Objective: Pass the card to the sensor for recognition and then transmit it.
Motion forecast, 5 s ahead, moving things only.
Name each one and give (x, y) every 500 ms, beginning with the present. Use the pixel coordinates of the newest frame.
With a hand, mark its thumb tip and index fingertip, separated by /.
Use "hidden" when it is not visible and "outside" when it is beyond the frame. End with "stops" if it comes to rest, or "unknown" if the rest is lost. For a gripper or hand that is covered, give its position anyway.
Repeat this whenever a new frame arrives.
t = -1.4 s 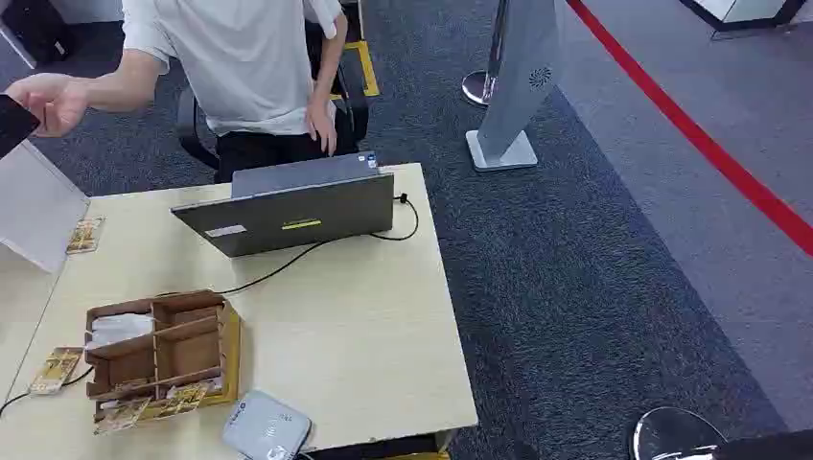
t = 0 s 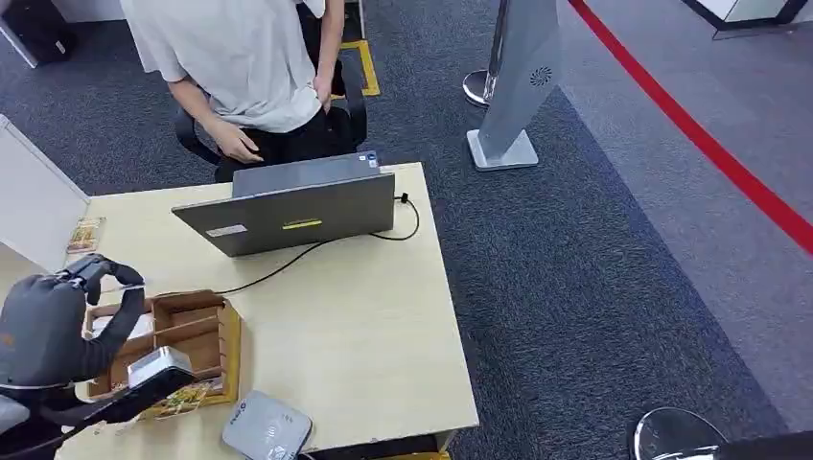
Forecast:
white ID card: (122, 288) (155, 330) (188, 372) (221, 414) (232, 439) (229, 447) (229, 441) (232, 432) (217, 404) (135, 297) (86, 233)
black smartphone: hidden hidden hidden (262, 140) (255, 139) (249, 146) (245, 148) (241, 149) (237, 151) (236, 158) (234, 161)
robot hand: (135, 291)/(138, 280) (164, 330)/(164, 318) (194, 370)/(190, 357) (224, 409)/(216, 395) (228, 433)/(222, 418) (223, 439)/(219, 425) (224, 435)/(220, 421) (227, 428)/(223, 416) (214, 403)/(209, 392) (132, 305)/(131, 292) (83, 245)/(84, 233)
human hand on the left: (257, 147)/(260, 160) (256, 139)/(257, 156) (256, 130)/(254, 152) (255, 122)/(252, 149) (255, 126)/(243, 148) (251, 129)/(237, 152) (246, 134)/(233, 154) (241, 138)/(228, 155) (235, 144)/(225, 157) (231, 151)/(223, 163) (227, 156)/(220, 167)
human hand on the right: (315, 99)/(323, 112) (308, 118)/(321, 127) (301, 137)/(318, 142) (295, 156)/(316, 158) (293, 157)/(314, 159) (290, 159)/(308, 160) (290, 160)/(308, 160) (291, 160)/(308, 160) (284, 158)/(300, 159) (252, 145)/(256, 154) (154, 138)/(159, 163)

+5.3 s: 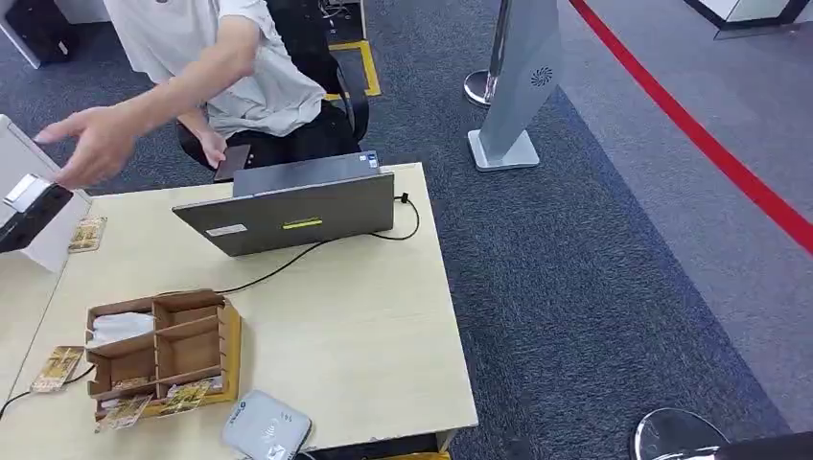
white ID card: hidden hidden hidden (293, 131) (281, 142) (274, 127) (291, 131) (287, 137) stops
black smartphone: (232, 161) (235, 158) (237, 155) (238, 152) (238, 151) (241, 152) (249, 155) (244, 158) stops
robot hand: outside outside outside (81, 270)/(36, 231) (163, 375)/(124, 286) (193, 413)/(173, 319) (197, 451)/(191, 355) (183, 458)/(170, 375) (169, 458)/(155, 377) (163, 458)/(142, 376) (162, 458)/(131, 373)
human hand on the left: (224, 158)/(217, 168) (225, 155)/(220, 165) (226, 153)/(222, 163) (225, 150)/(223, 161) (224, 149)/(222, 159) (226, 151)/(226, 161) (245, 147)/(235, 163) (240, 152)/(230, 164) stops
human hand on the right: (37, 139)/(53, 182) (137, 134)/(149, 163) (236, 129)/(244, 144) (291, 129)/(297, 137) (277, 139)/(286, 147) (278, 127)/(268, 136) (282, 123)/(282, 139) (277, 130)/(280, 144) stops

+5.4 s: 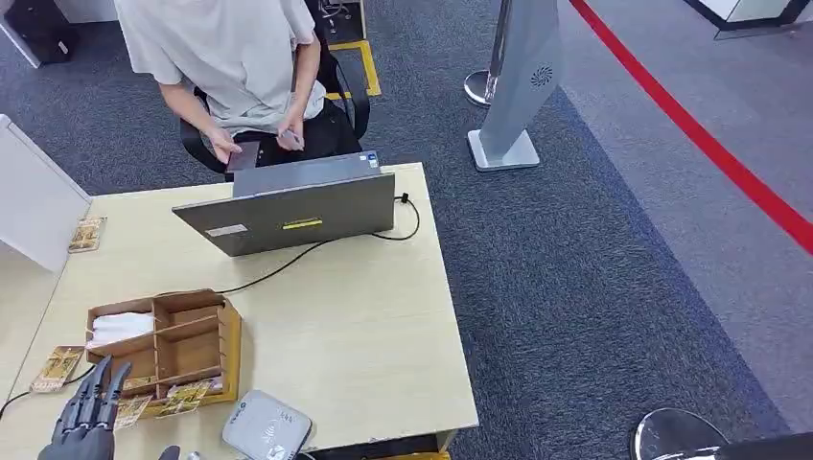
white ID card: (291, 139) (287, 139) (243, 150) (199, 162) (155, 174) (157, 206) (168, 221) (173, 225) (176, 227) stops
yellow printed card: (185, 398) (185, 398) (185, 398) (185, 398) (185, 398) (185, 398) (185, 398) (185, 398) (185, 398) (184, 398) (173, 372)
robot hand: (174, 449)/(128, 363) (173, 450)/(124, 370) (171, 446)/(122, 369) (170, 443)/(120, 369) (169, 440)/(118, 369) (176, 426)/(127, 356) (182, 427)/(136, 354) (176, 423)/(145, 367) (167, 416)/(153, 381) (159, 409)/(161, 396) (140, 388)/(144, 376)
human hand on the right: (280, 131)/(283, 146) (277, 131)/(281, 145) (238, 142)/(242, 159) (198, 153)/(203, 173) (159, 164)/(164, 187) (163, 197)/(167, 215) (161, 203)/(168, 217) (170, 194)/(177, 205) (182, 181)/(189, 192) (194, 169)/(201, 178) (202, 168)/(210, 178)

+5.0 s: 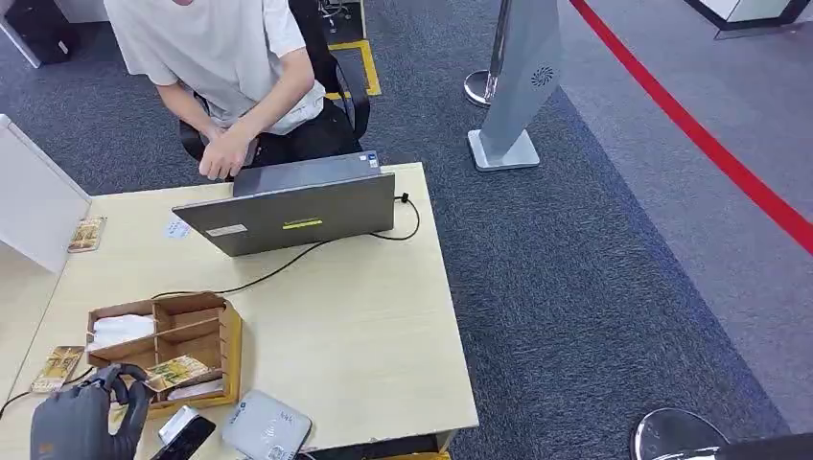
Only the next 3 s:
yellow printed card: (173, 372) (146, 319) (20, 161) hidden (108, 183) (134, 213) (148, 221)
robot hand: (140, 388)/(144, 376) (107, 335)/(113, 323) outside outside outside outside outside
human hand on the right: (202, 168)/(210, 178) (175, 174)/(191, 183) (130, 144)/(133, 187) (22, 131)/(22, 153) (86, 161)/(88, 194) (133, 201)/(140, 219) (135, 207)/(145, 216)

